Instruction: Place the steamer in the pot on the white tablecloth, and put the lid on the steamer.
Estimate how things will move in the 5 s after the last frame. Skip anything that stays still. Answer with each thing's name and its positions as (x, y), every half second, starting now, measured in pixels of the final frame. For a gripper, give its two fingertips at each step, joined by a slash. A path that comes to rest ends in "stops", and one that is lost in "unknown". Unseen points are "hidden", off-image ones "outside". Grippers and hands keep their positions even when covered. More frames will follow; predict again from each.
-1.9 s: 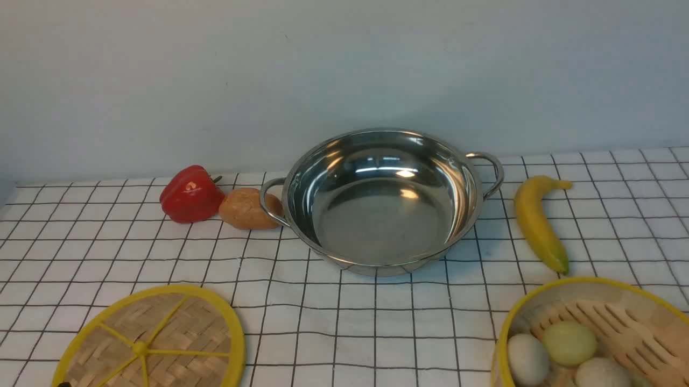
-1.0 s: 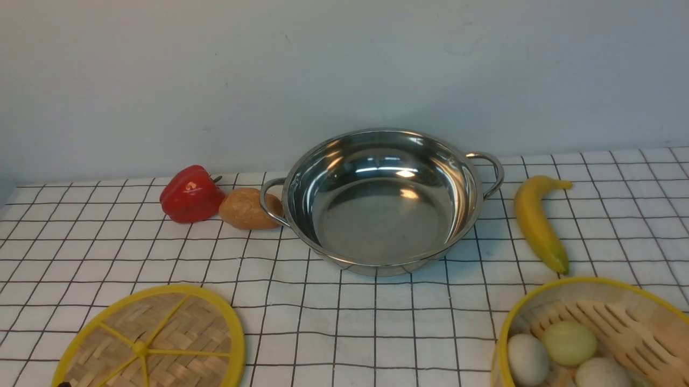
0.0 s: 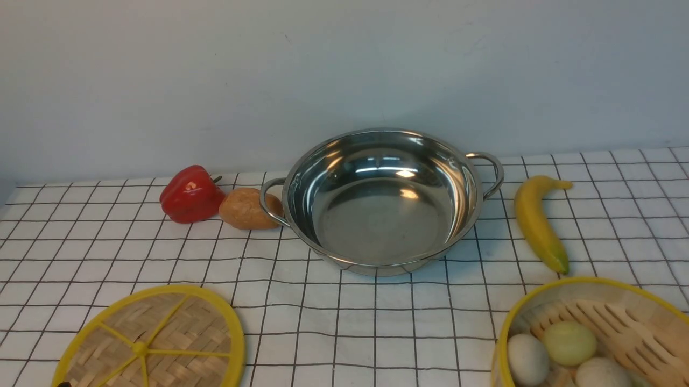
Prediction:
bamboo steamer with buns and dumplings: (606, 367) (606, 367) (606, 367) (606, 367) (609, 361) (618, 346) (606, 315) (513, 217) (433, 175) (384, 144) (388, 170)
robot's right gripper: outside outside outside outside outside outside outside (610, 198)/(616, 197) (482, 133)/(487, 131) (445, 111)/(449, 109) (446, 147)/(450, 146)

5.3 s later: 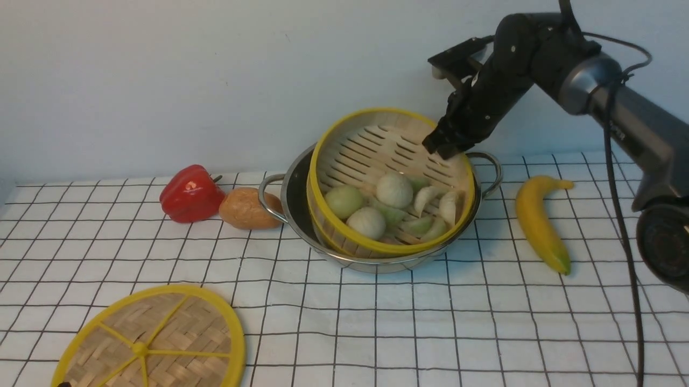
robot's left gripper: outside outside outside outside outside outside outside outside outside outside outside/(42, 355)
robot's right gripper: (443, 153)/(447, 152) (422, 136)/(443, 125) (450, 6)/(459, 4) outside outside outside outside outside outside outside outside

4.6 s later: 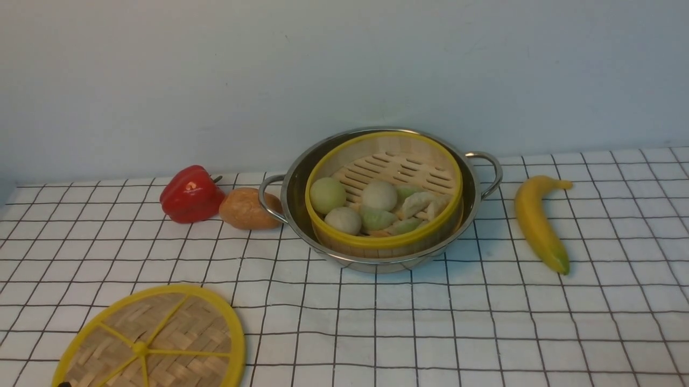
woven lid with yellow rim: (146, 354) (146, 354) (146, 354) (146, 354) (146, 354) (140, 356) (130, 359) (143, 339) (249, 223) (368, 135) (366, 156)
robot's left gripper: outside outside/(12, 334) outside/(36, 348) outside/(27, 327) (30, 345)/(84, 354) (108, 333)/(146, 346) (136, 350)/(159, 357) (120, 303)/(130, 305) (230, 152)/(239, 154) (351, 116)/(359, 119) (357, 134)/(364, 139)

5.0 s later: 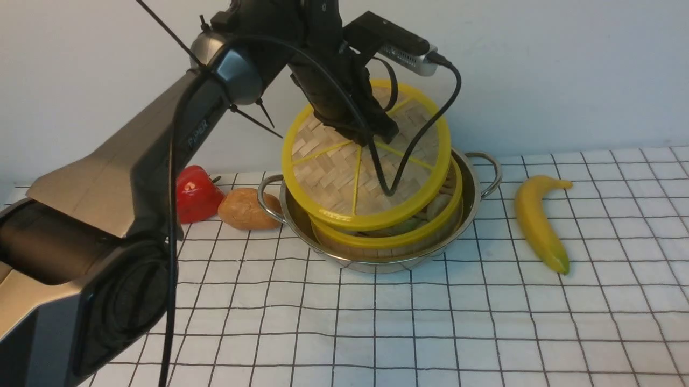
woven lid with yellow rim: (366, 156) (373, 174) (379, 165) (379, 164) (386, 106) (390, 138) (389, 162) (379, 172) (375, 181) (382, 185) (382, 185)
robot's left gripper: (357, 134)/(364, 139) (368, 156)/(373, 161) (376, 145)/(381, 151) (376, 146)/(381, 152) (377, 87)/(382, 94) (381, 115)/(387, 121) (380, 137)/(387, 141) (371, 144)/(378, 148) (367, 158)/(373, 162) (378, 154)/(383, 160) (373, 146)/(387, 163)

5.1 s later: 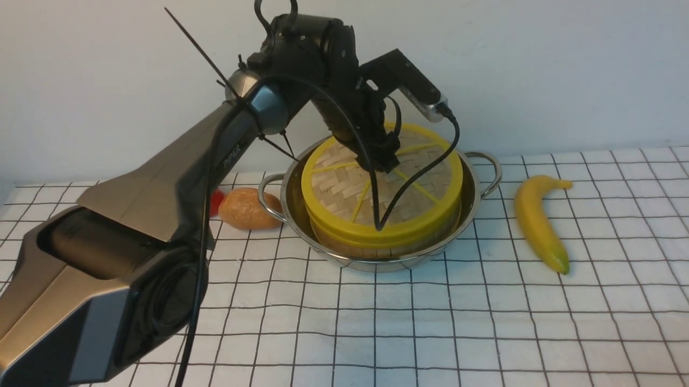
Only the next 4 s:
robot's left gripper: (365, 139)/(385, 164) (292, 59)/(331, 88) outside outside (1, 63)/(27, 69) outside outside outside outside

